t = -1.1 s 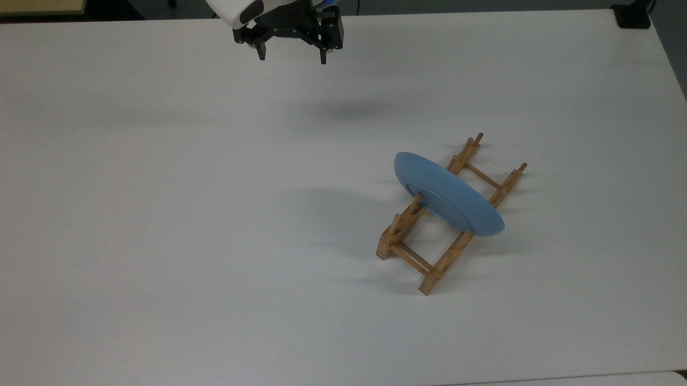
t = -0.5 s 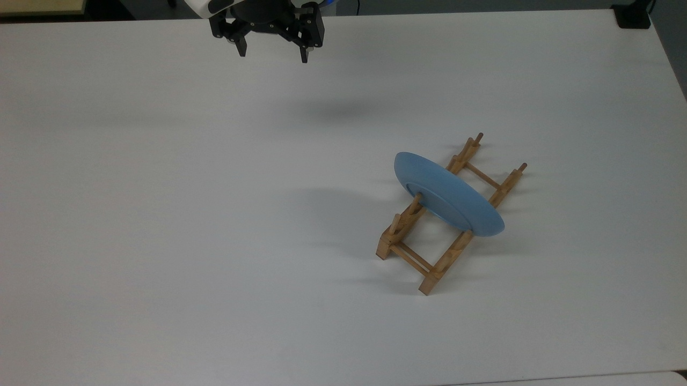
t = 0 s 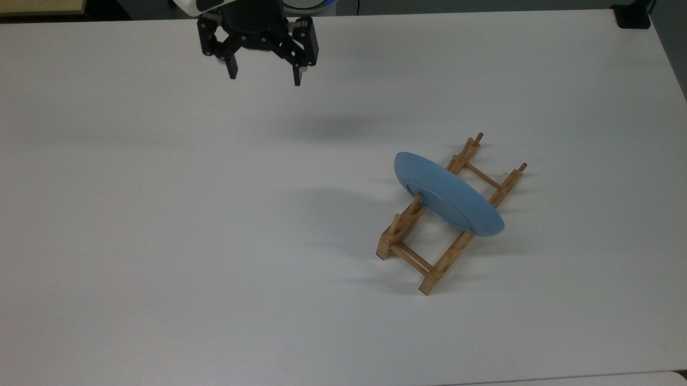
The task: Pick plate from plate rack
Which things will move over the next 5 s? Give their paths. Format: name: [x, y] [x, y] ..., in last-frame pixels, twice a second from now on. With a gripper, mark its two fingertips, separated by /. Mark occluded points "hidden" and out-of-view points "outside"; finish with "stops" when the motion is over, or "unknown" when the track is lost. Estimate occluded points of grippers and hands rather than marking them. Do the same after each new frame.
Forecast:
blue plate: [449, 194] [449, 194] [449, 194] [449, 194] [449, 194] [443, 192] [450, 197] [440, 194] [398, 190] [291, 156] [264, 143]
wooden plate rack: [449, 214] [449, 214] [449, 214] [449, 214] [449, 214] [447, 215] [456, 228] stops
gripper: [236, 76]/[295, 82] [282, 96]/[347, 98] [355, 117]/[415, 121] [389, 153]/[436, 157] [389, 169]/[425, 173] [410, 175]/[417, 175] [416, 174]/[419, 174] [407, 160]/[411, 161] [339, 154]/[344, 156] [240, 139]/[243, 139] [220, 139]/[223, 138]

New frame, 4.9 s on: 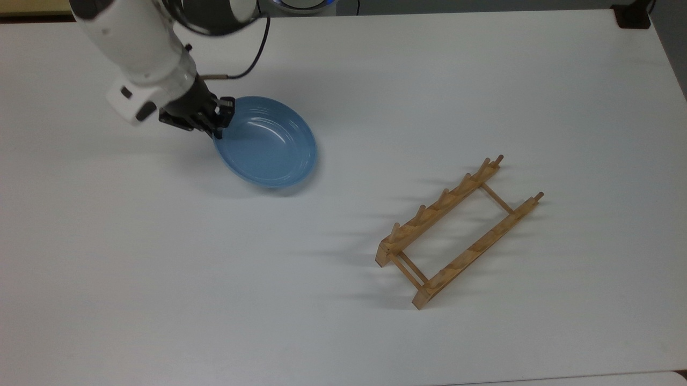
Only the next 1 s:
gripper: [216, 134]/[220, 134] [215, 142]/[222, 141] [167, 132]/[211, 131]

